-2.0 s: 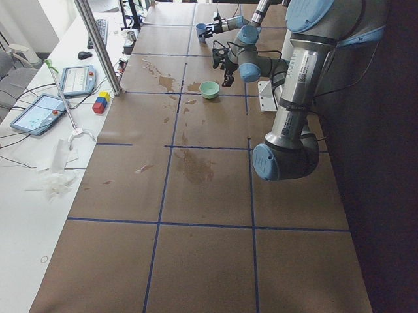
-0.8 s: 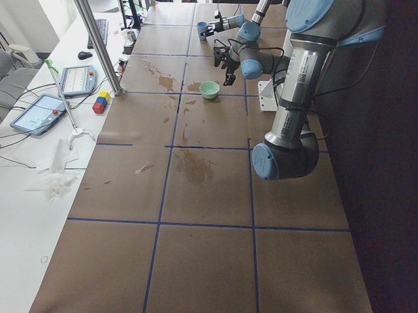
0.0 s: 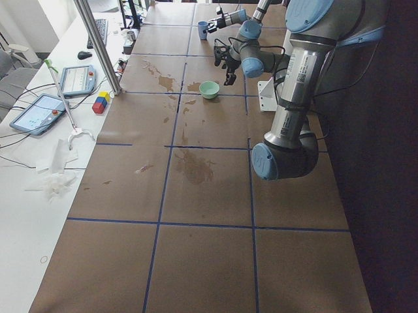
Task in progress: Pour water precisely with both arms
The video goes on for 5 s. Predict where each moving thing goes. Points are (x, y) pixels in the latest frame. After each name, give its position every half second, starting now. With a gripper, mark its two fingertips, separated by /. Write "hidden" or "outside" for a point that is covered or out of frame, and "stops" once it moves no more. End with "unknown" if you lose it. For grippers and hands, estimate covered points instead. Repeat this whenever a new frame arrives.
robot's left gripper: (226, 85)/(224, 70) (226, 85)/(224, 70) (226, 86)/(224, 71) (227, 87)/(225, 72) (232, 88)/(230, 74) (230, 90)/(229, 76) (225, 93)/(224, 81) (218, 95)/(216, 84) (213, 99)/(211, 88) (214, 100)/(212, 90) (215, 101)/(213, 91)
robot's right gripper: (204, 33)/(205, 27) (207, 33)/(206, 28) (213, 35)/(212, 30) (219, 33)/(217, 28) (220, 25)/(218, 22) (217, 23)/(214, 18) (214, 19)/(212, 16) (211, 15)/(208, 11) (210, 13)/(206, 9) (210, 6)/(206, 1) outside

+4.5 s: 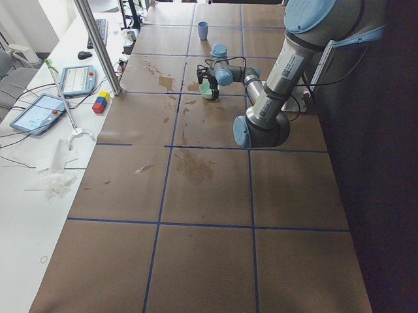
robot's left gripper: (214, 100)/(212, 90) (215, 101)/(213, 91) (216, 98)/(216, 94) (211, 95)/(211, 95) (208, 98)/(208, 98) (207, 108)/(207, 107) (206, 124)/(206, 123) (204, 146)/(204, 146) (203, 167)/(203, 167) (204, 175)/(204, 175) (202, 183)/(203, 183)
robot's right gripper: (211, 5)/(206, 1) outside outside outside outside outside stops

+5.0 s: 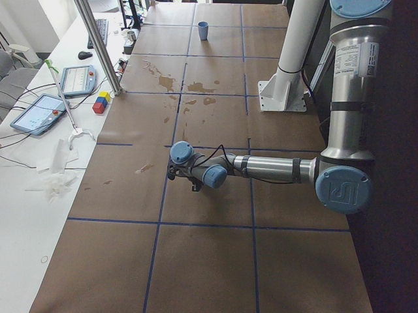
robot's left gripper: (202, 184)/(202, 183) (201, 189)/(201, 188) (189, 196)/(191, 181) (181, 193)/(185, 172) (181, 203)/(187, 181) (186, 214)/(192, 190) (205, 225)/(208, 200) (215, 227)/(218, 203) (214, 227)/(218, 202) (213, 226)/(217, 202) (213, 223)/(213, 199)
robot's right gripper: outside outside outside outside outside outside stops

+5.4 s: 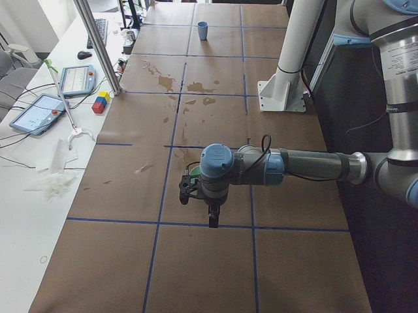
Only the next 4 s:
robot's left gripper: (214, 223)/(215, 199) (222, 225)/(222, 201) (222, 214)/(221, 191) (210, 212)/(210, 189) (203, 219)/(205, 196) (203, 220)/(206, 197) (202, 222)/(206, 199) stops

